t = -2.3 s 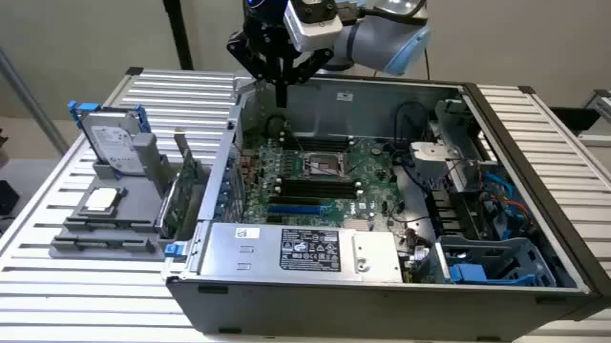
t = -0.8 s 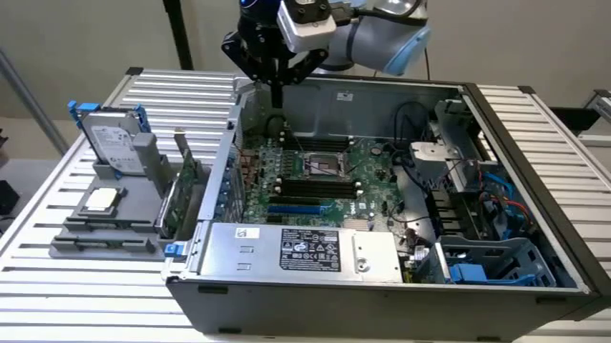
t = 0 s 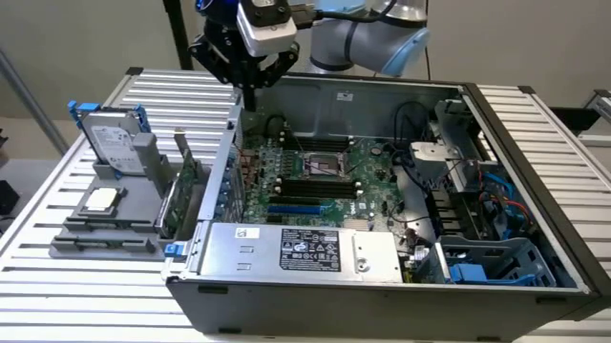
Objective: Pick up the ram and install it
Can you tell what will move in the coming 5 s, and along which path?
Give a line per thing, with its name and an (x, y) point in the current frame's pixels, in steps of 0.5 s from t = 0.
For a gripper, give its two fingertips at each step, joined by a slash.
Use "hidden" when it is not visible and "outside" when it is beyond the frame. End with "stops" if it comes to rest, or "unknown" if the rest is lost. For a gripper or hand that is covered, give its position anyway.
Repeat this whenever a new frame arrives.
gripper: (253, 108)/(253, 108) (236, 111)/(236, 111) (218, 113)/(218, 113) (200, 116)/(200, 116) (182, 119)/(182, 119) (164, 122)/(164, 122) (147, 126)/(147, 126) (130, 129)/(130, 129) (115, 134)/(115, 134) (102, 139)/(102, 139) (92, 144)/(92, 144)

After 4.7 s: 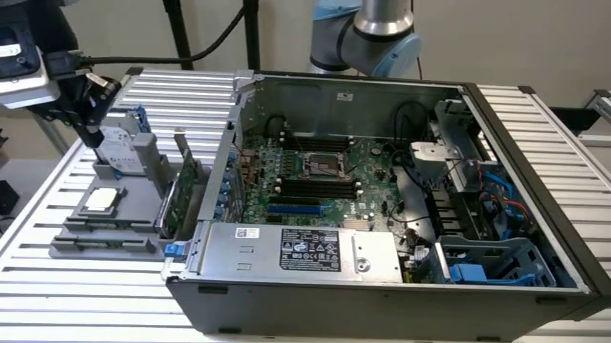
gripper: (98, 141)/(98, 141) (89, 146)/(89, 146) (81, 151)/(81, 151) (75, 156)/(75, 156) (72, 160)/(72, 160) stops

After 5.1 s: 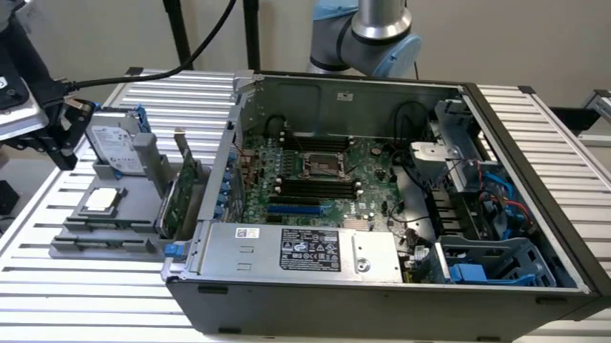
gripper: (71, 163)/(71, 163) (70, 164)/(70, 164) (70, 165)/(70, 165) (70, 166)/(70, 166) (70, 167)/(70, 167) (70, 168)/(70, 168) (70, 170)/(70, 170) (71, 172)/(71, 172) (71, 174)/(71, 174) stops

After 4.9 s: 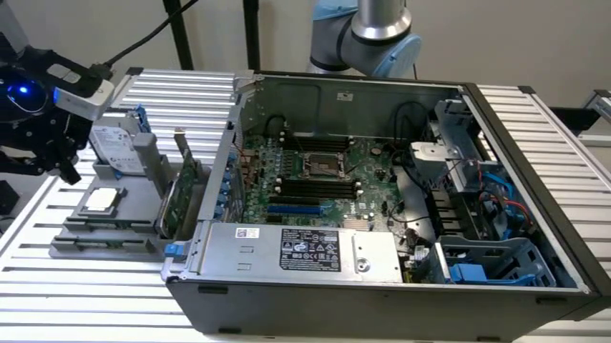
gripper: (72, 178)/(72, 178) (72, 180)/(72, 180) (73, 182)/(73, 182) (73, 184)/(73, 184) (74, 186)/(74, 186) (74, 189)/(74, 189) (74, 195)/(74, 195) (70, 203)/(70, 203) (71, 209)/(71, 209) (76, 212)/(76, 212) (92, 187)/(56, 237)

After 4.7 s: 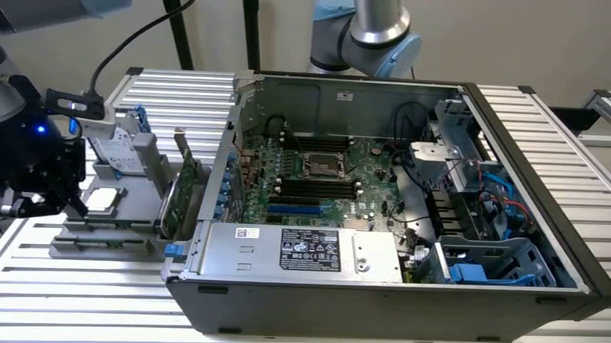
gripper: (77, 214)/(77, 214) (92, 189)/(57, 238) (95, 193)/(61, 242) (98, 197)/(64, 246) (100, 201)/(68, 250) (103, 205)/(71, 253) (105, 208)/(74, 257) (107, 212)/(77, 260) (109, 215)/(79, 263) (111, 216)/(82, 264) (113, 216)/(85, 264)

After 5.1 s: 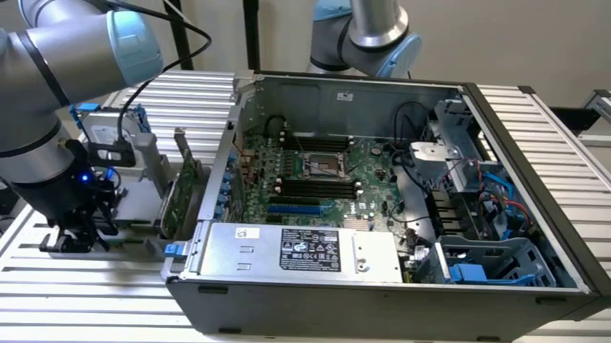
gripper: (113, 216)/(85, 264) (113, 216)/(87, 264) (113, 217)/(87, 264) (113, 216)/(88, 264) (112, 216)/(87, 264) (105, 238)/(100, 247) (103, 243)/(103, 243) stops

